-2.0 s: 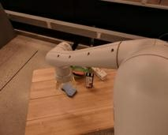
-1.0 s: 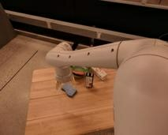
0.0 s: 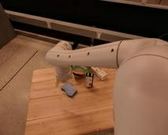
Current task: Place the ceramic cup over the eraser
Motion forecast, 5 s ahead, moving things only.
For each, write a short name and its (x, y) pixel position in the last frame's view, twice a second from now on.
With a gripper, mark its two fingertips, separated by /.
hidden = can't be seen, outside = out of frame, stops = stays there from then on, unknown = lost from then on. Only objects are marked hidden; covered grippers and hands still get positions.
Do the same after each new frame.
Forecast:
white cup: (61, 73) (61, 73) (61, 73) (61, 73) (61, 73) (61, 73) (61, 73) (60, 73) (59, 70) (58, 62) (60, 57)
robot's right gripper: (59, 87)/(75, 84) (51, 71)/(66, 66) (49, 69)/(64, 63) (55, 65)/(68, 59) (56, 63)/(67, 56) (54, 67)/(65, 60) (56, 71)/(66, 64) (54, 73)/(62, 68) (58, 71)/(59, 70) (56, 61)/(57, 60) (58, 52)/(59, 51)

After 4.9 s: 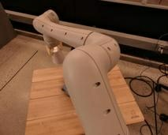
white cup: (57, 56) (69, 61) (82, 66) (82, 65) (83, 64) (88, 68) (90, 70) (90, 72) (91, 73) (91, 74) (90, 76)
robot's right gripper: (56, 52)/(57, 52) (70, 54)/(72, 53) (80, 61)/(82, 61) (79, 60)/(80, 60) (83, 59)/(84, 59) (88, 63)/(89, 63) (92, 65)/(93, 65) (89, 67)/(91, 67) (91, 69)/(92, 69) (91, 68)/(92, 68) (91, 70)/(92, 70)

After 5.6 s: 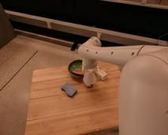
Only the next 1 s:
robot's right gripper: (89, 72)/(90, 72) (88, 74)/(89, 74) (92, 75)/(93, 75)

